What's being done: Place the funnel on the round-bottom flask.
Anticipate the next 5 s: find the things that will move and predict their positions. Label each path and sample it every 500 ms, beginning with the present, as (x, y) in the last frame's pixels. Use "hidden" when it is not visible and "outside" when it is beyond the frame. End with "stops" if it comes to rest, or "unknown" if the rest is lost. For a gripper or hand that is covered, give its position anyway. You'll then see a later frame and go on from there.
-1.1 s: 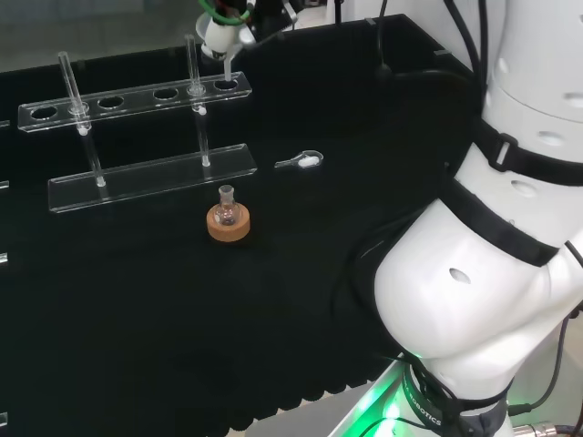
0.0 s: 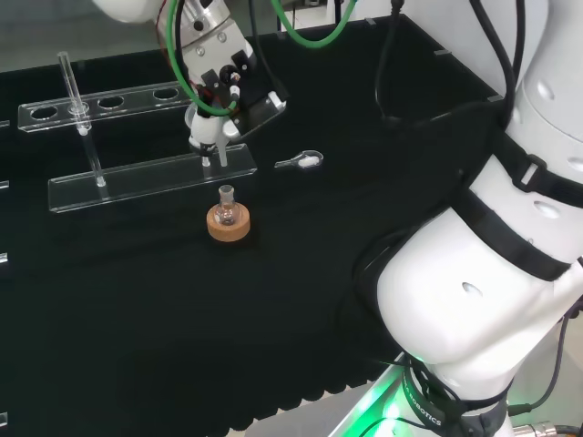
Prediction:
translucent plastic funnel: (214, 129) (206, 144) (209, 147) (212, 152) (216, 157) (218, 162) (220, 167) (219, 173) stops
robot's hand: (212, 122) (203, 138) (205, 141) (213, 143) (214, 150) (213, 155) (214, 158) (212, 167) (214, 169) (214, 168) (224, 167)

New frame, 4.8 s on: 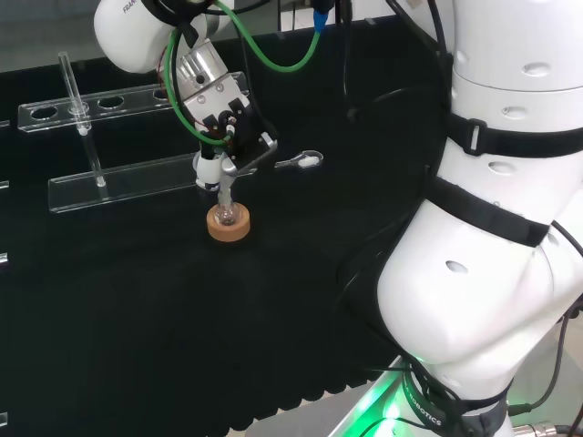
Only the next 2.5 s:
robot's hand: (223, 167) (226, 168) (227, 168) (213, 164) (198, 145) (202, 121)

